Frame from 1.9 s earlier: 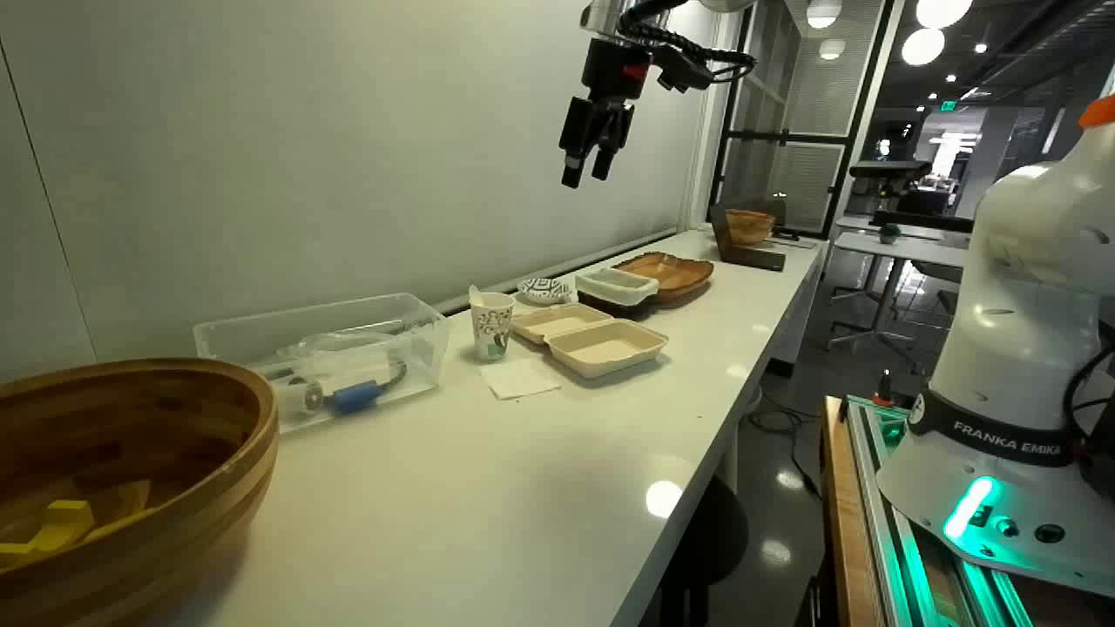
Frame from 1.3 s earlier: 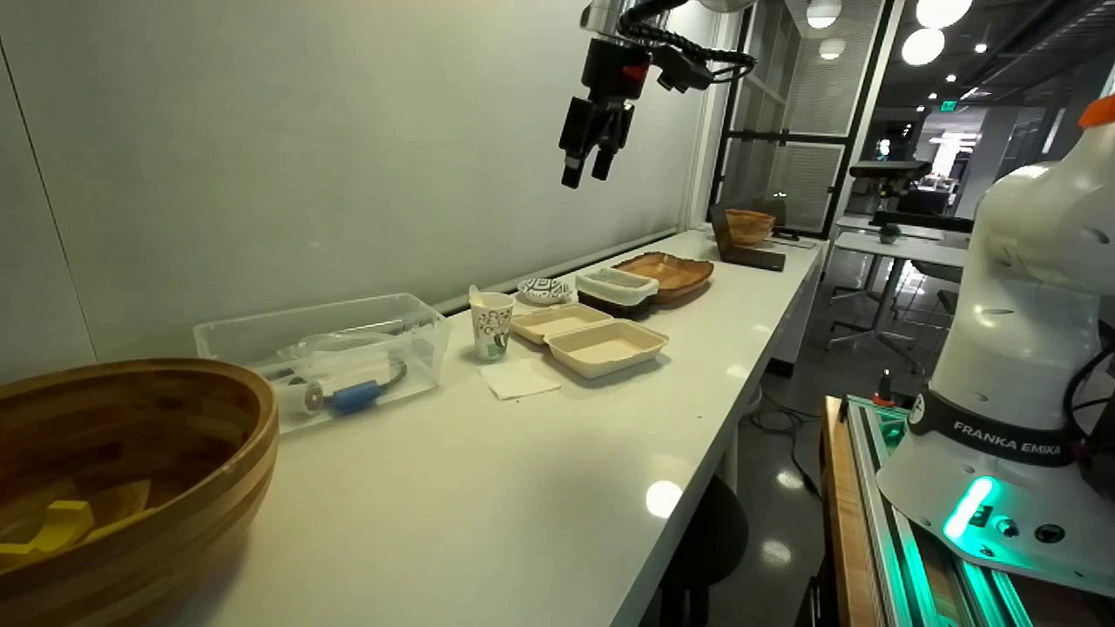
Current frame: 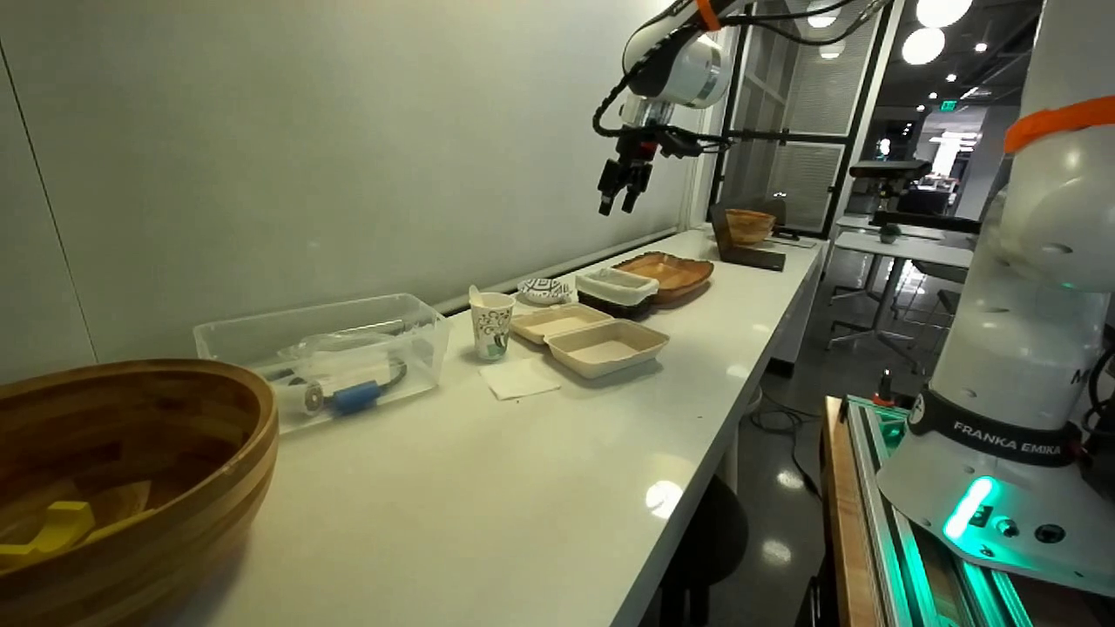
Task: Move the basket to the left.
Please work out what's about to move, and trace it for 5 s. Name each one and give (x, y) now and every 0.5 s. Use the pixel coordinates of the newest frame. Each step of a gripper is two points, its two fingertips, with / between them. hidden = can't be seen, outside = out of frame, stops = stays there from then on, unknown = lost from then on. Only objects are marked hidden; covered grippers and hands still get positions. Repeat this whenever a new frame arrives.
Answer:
dark wicker basket with white liner: (617, 293) (617, 293) (617, 293) (617, 293) (617, 293) (617, 293) (617, 293) (618, 291) (622, 271) (637, 251) (648, 251)
gripper: (625, 211)/(604, 215) (614, 224)/(593, 229) (608, 223)/(587, 228) (601, 243)/(580, 248) (601, 262)/(580, 268) (599, 276)/(579, 282) (594, 290)/(580, 295) (589, 294)/(585, 296) (595, 273)/(592, 274) (608, 245)/(605, 246) (627, 252)/(624, 254)

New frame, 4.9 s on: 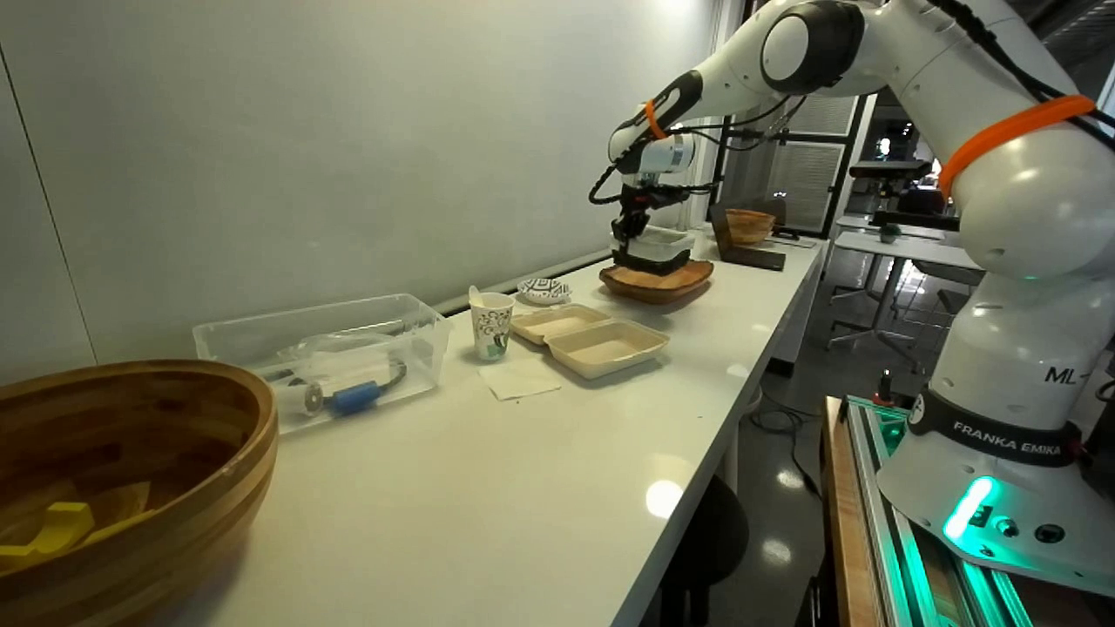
dark wicker basket with white liner: (653, 253) (634, 248) (612, 243) (590, 238) (562, 234) (501, 236) (488, 234) (483, 265) (444, 343) (423, 404) (426, 437)
gripper: (626, 251)/(623, 253) (610, 250)/(608, 251) (586, 241)/(584, 243) (574, 239)/(574, 240) (546, 238)/(546, 239) (489, 243)/(492, 245) (498, 230)/(504, 230) (495, 263)/(502, 263) (459, 348)/(466, 348) (428, 411)/(436, 412) (406, 399)/(435, 403)

